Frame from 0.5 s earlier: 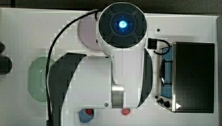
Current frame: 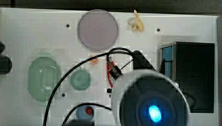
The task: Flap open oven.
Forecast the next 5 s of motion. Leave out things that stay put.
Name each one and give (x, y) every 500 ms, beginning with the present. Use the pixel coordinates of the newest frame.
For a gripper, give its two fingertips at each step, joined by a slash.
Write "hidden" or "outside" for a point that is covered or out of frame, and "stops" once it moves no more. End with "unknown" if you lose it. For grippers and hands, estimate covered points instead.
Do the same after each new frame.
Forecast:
blue oven door with black handle: (166, 72) (166, 72) (166, 72) (166, 72) (166, 72) (166, 72) (166, 72) (164, 72) (161, 72) (153, 72) (147, 71)
gripper: (134, 98)/(118, 77) (131, 89)/(124, 79) (139, 85)/(134, 80) (166, 77)/(159, 74) (174, 75)/(168, 74) (172, 79)/(167, 78) (172, 77)/(167, 76) (170, 75)/(165, 75) (161, 73)/(156, 73) (146, 71)/(141, 71) (135, 74)/(131, 75)

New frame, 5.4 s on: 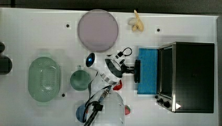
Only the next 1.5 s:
gripper: (134, 72)/(130, 72) (126, 64)/(122, 62) (120, 58)/(115, 53) (127, 81)/(122, 75)

